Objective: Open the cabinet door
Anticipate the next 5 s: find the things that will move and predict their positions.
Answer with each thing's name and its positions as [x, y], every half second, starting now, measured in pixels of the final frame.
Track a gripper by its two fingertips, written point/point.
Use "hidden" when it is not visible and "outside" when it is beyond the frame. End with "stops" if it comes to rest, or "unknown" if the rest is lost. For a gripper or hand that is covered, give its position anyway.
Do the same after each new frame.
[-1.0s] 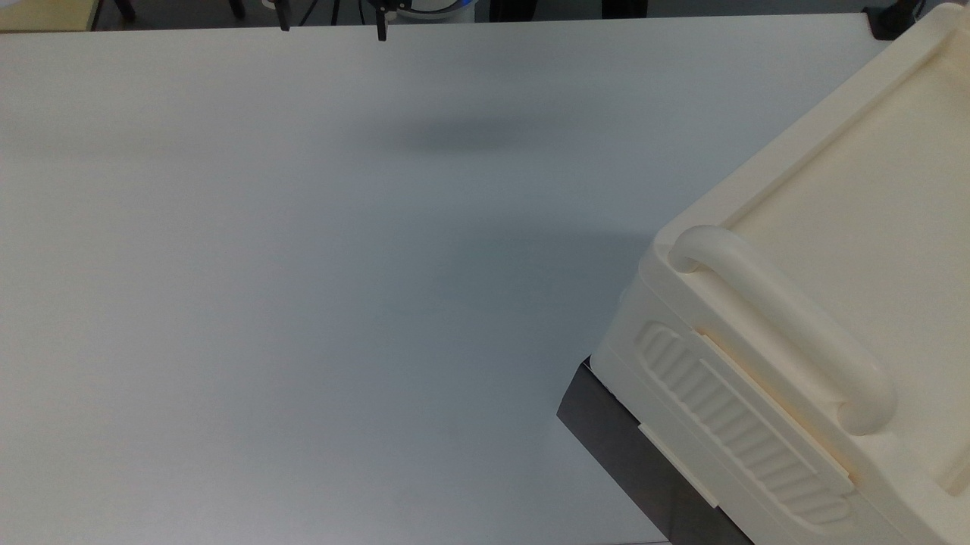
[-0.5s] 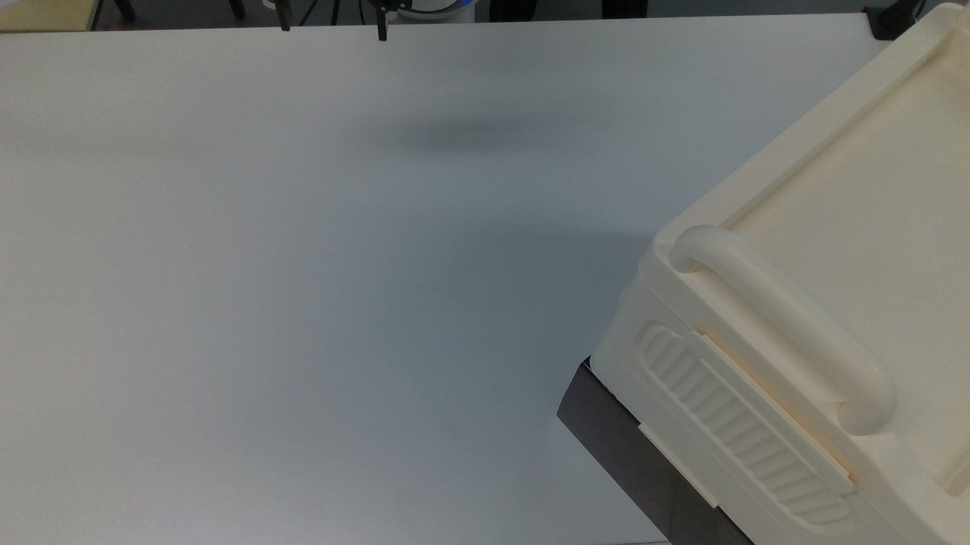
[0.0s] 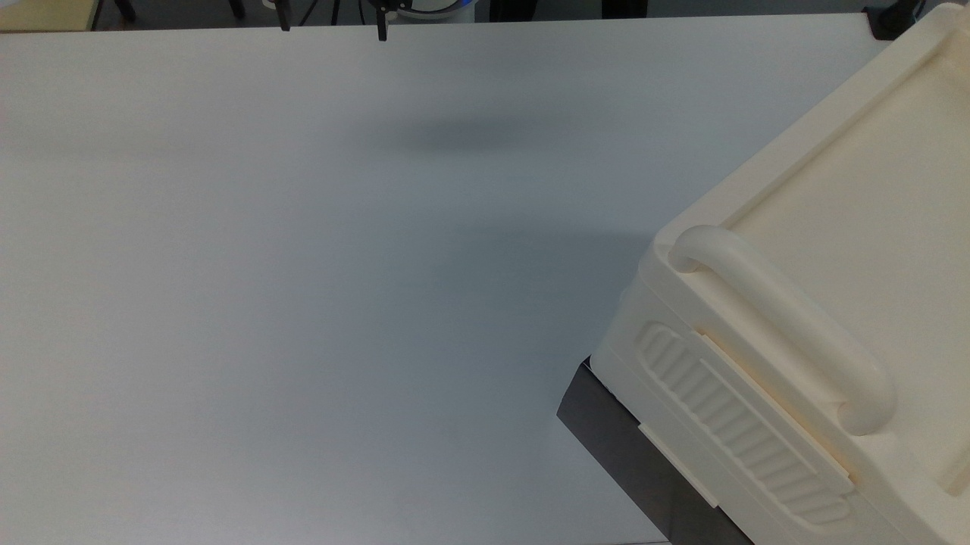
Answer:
gripper: [292, 23]/[380, 32] [322, 38]/[409, 44] [417, 34]/[508, 28] [566, 59]/[657, 40] [685, 71]/[766, 41] [762, 91]/[828, 58] [802, 126]/[851, 99] [815, 127]/[835, 116] [813, 127]/[829, 118] [816, 124]/[827, 118] [715, 89]/[742, 75]

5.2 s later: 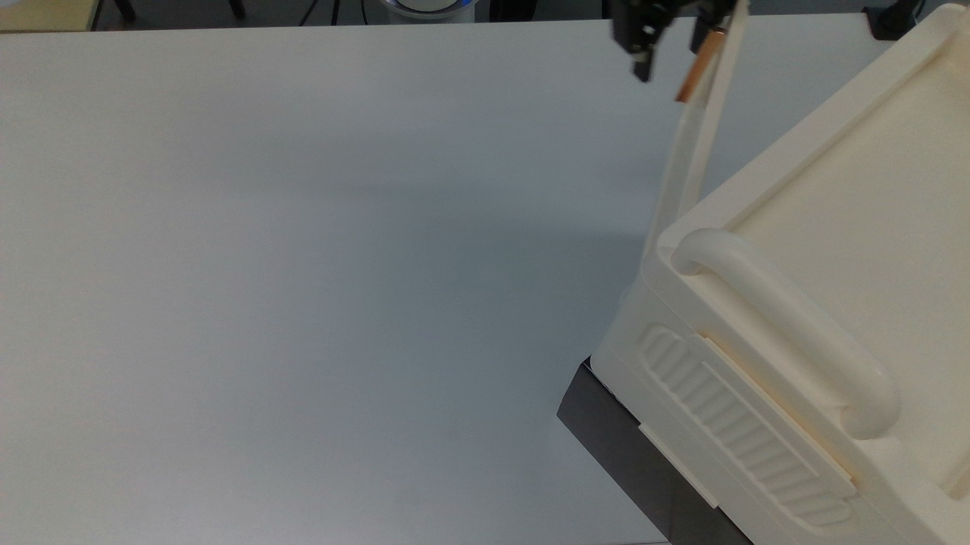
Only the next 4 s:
white cabinet door with orange handle: [688, 157] [629, 157] [597, 164] [557, 183] [527, 205] [534, 198] stops
gripper: [646, 76]/[696, 55] outside outside [541, 41]/[624, 8] [473, 54]/[561, 30] [457, 85]/[541, 64] [432, 101]/[515, 84] [384, 95]/[469, 89] [334, 66]/[420, 68]

